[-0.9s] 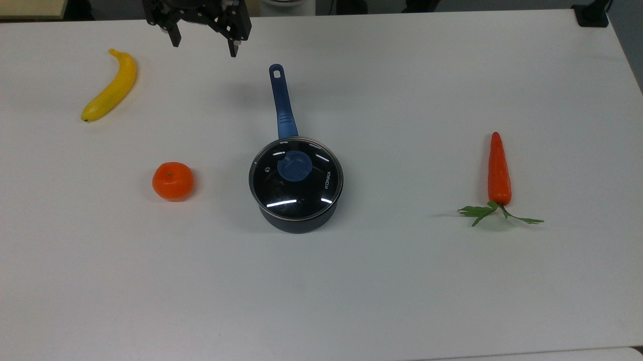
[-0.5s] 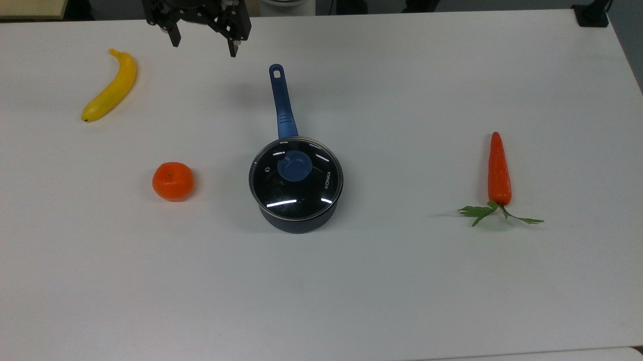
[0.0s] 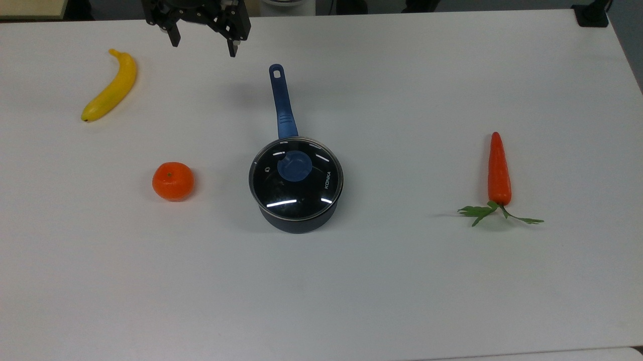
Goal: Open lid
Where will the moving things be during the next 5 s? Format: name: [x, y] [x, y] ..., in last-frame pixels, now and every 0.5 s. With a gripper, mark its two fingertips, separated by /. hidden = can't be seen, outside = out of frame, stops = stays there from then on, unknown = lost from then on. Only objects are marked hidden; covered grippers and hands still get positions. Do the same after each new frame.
glass lid with blue knob: [295, 178] [295, 178] [295, 178] [295, 178] [295, 178] [295, 178] [295, 178] [295, 178] [295, 178] [291, 177] [272, 168]
gripper: [180, 44]/[232, 53] [177, 43]/[229, 53] [177, 43]/[229, 52] [175, 42]/[227, 51] [200, 60]/[250, 73] [235, 110]/[274, 135] [261, 136]/[299, 162] [273, 147]/[310, 173] [274, 154]/[311, 179] [284, 163]/[308, 179] [267, 161]/[291, 178]

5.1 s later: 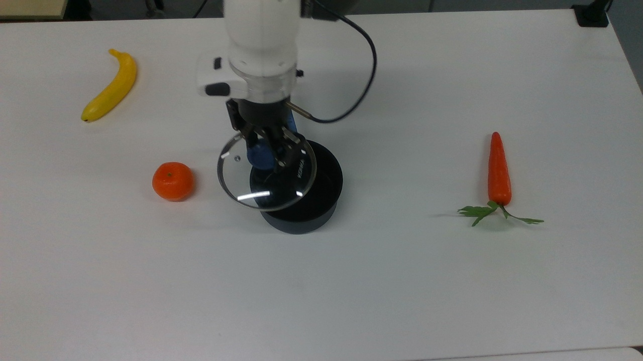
glass lid with blue knob: [267, 166] [196, 111] [180, 114] [180, 117] [185, 122] stops
gripper: [254, 150]/[278, 167] [181, 98]/[205, 112] [166, 104]/[188, 115] [167, 103]/[189, 114] [172, 111]/[193, 121] [170, 109]/[196, 121] [150, 77]/[189, 93] [178, 33]/[224, 45] [180, 34]/[226, 46] [176, 32]/[223, 42] [163, 19]/[214, 25]

